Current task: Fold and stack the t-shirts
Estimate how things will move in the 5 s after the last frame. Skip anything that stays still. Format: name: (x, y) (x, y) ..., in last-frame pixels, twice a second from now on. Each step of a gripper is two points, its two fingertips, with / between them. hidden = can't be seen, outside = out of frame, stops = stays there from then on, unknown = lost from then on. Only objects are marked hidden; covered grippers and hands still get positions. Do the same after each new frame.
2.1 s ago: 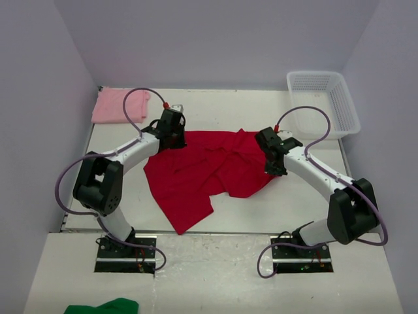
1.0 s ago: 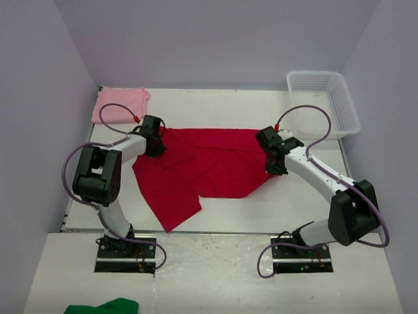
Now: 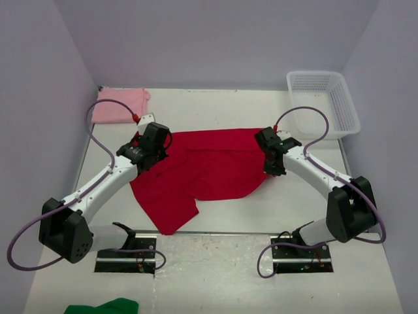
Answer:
robot's left gripper: (157, 153)/(157, 153) (169, 194)/(169, 194) (171, 217)/(171, 217) (173, 213)/(173, 213) (170, 202)/(170, 202) (167, 197)/(168, 196) (167, 214)/(167, 214) (163, 225)/(164, 225) (159, 216)/(162, 216) (157, 215)/(163, 215) (165, 217)/(166, 217)
robot's right gripper: (274, 173)/(274, 173) (272, 176)/(272, 176) (272, 177)/(272, 177) (272, 177)/(272, 177) (272, 178)/(272, 178) (270, 179)/(270, 179) (268, 179)/(268, 179) stops

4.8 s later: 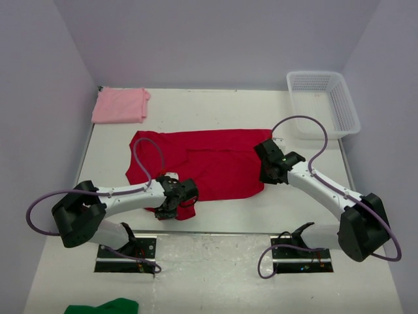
red t-shirt: (196, 167) (196, 167) (197, 167) (197, 167) (198, 167) (199, 166) (202, 161) (203, 158) stops
robot's left gripper: (161, 216)/(165, 216) (167, 216)/(167, 216) (169, 204)/(169, 204) (164, 198)/(164, 198) (160, 195)/(160, 195) (158, 185)/(158, 185) (155, 167)/(155, 167) (153, 153)/(153, 153) (150, 147)/(150, 147) (149, 144)/(149, 144) (152, 144)/(152, 144)
robot's right gripper: (266, 180)/(266, 180) (266, 180)/(266, 180) (266, 180)/(266, 180) (271, 174)/(271, 174) (280, 172)/(280, 172) (280, 171)/(280, 171) (281, 168)/(281, 168) (284, 161)/(284, 161) (281, 151)/(281, 151) (278, 147)/(278, 147) (275, 148)/(275, 148)

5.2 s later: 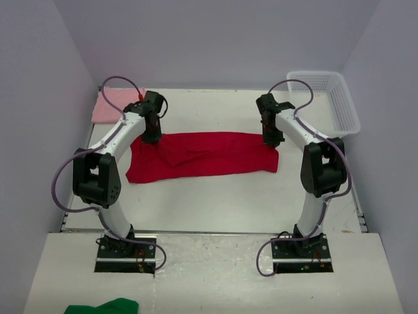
robot's left gripper: (153, 143)/(153, 143) (150, 142)/(150, 142) (150, 138)/(150, 138) (151, 140)/(151, 140) (145, 128)/(153, 127) (150, 140)/(150, 140) (152, 160)/(152, 160) (150, 162)/(150, 162) (149, 166)/(149, 166) (142, 164)/(142, 164) (141, 164)/(141, 164)
robot's right gripper: (274, 148)/(274, 148) (276, 149)/(276, 149) (278, 150)/(278, 150) (276, 148)/(276, 148) (271, 142)/(277, 142) (273, 143)/(273, 143) (263, 157)/(263, 157) (267, 167)/(273, 168) (269, 168)/(269, 168) (269, 162)/(269, 162) (275, 165)/(275, 165)

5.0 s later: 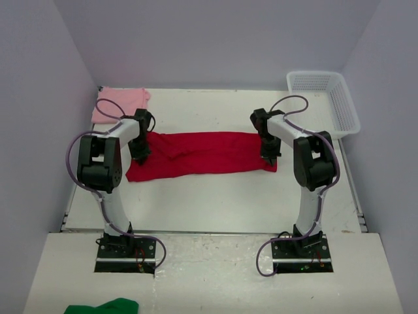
red t-shirt: (201, 154) (191, 155) (189, 155) (186, 155) (184, 155) (184, 157) (184, 162) stops
robot's left gripper: (141, 164)/(141, 164) (131, 165)/(131, 165) (122, 164)/(122, 164) (121, 163)/(121, 163) (117, 161)/(117, 161) (111, 160)/(111, 160) (106, 146)/(106, 146) (140, 152)/(140, 152) (152, 159)/(153, 159) (151, 164)/(155, 163) (150, 157)/(154, 156)
robot's right gripper: (274, 165)/(274, 165) (276, 155)/(276, 155) (251, 164)/(251, 164) (251, 169)/(251, 169) (251, 172)/(251, 172) (250, 177)/(250, 177) (252, 189)/(252, 189) (243, 177)/(243, 177) (226, 169)/(226, 169) (232, 176)/(232, 176) (234, 179)/(234, 179)

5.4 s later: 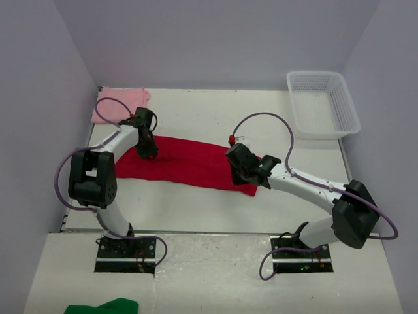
red t-shirt: (184, 162) (184, 162) (184, 162) (184, 162) (184, 162) (184, 162) (184, 162) (184, 162) (185, 162) (189, 162) (193, 162)
robot's left gripper: (150, 159)/(154, 157) (153, 158)/(154, 158) (156, 150)/(156, 150) (174, 127)/(174, 127) (154, 116)/(158, 115) (148, 160)/(155, 158) (156, 159)/(156, 159) (156, 162)/(156, 162) (161, 143)/(161, 143) (172, 137)/(172, 137) (179, 132)/(179, 132)
robot's right gripper: (235, 179)/(235, 179) (235, 179)/(235, 179) (234, 180)/(234, 180) (234, 182)/(234, 182) (216, 161)/(219, 160) (228, 163)/(232, 162) (236, 169)/(240, 168) (239, 173)/(243, 172) (239, 176)/(243, 175) (239, 176)/(243, 175) (238, 178)/(241, 178)

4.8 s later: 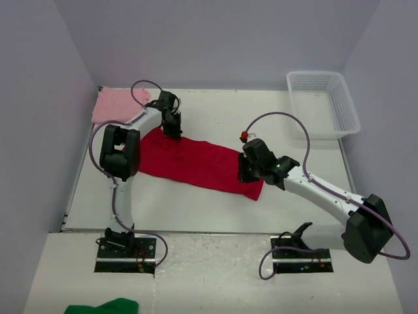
red t-shirt: (193, 162) (193, 162) (193, 162) (196, 163) (203, 167) (210, 173) stops
robot's left gripper: (181, 139)/(181, 139) (172, 122)/(172, 122) (159, 161)/(159, 161) (164, 155)/(164, 155) (179, 141)/(179, 141) (203, 140)/(203, 140) (200, 138)/(200, 138) (193, 118)/(193, 118) (208, 179)/(208, 179) (217, 191)/(217, 191) (214, 194)/(214, 194)
robot's right gripper: (238, 177)/(242, 176) (234, 173)/(234, 173) (233, 176)/(233, 176) (232, 180)/(233, 180) (219, 201)/(219, 201) (197, 217)/(197, 217) (209, 180)/(211, 180) (228, 145)/(228, 145) (224, 126)/(228, 126) (221, 136)/(224, 137) (222, 140)/(225, 140)

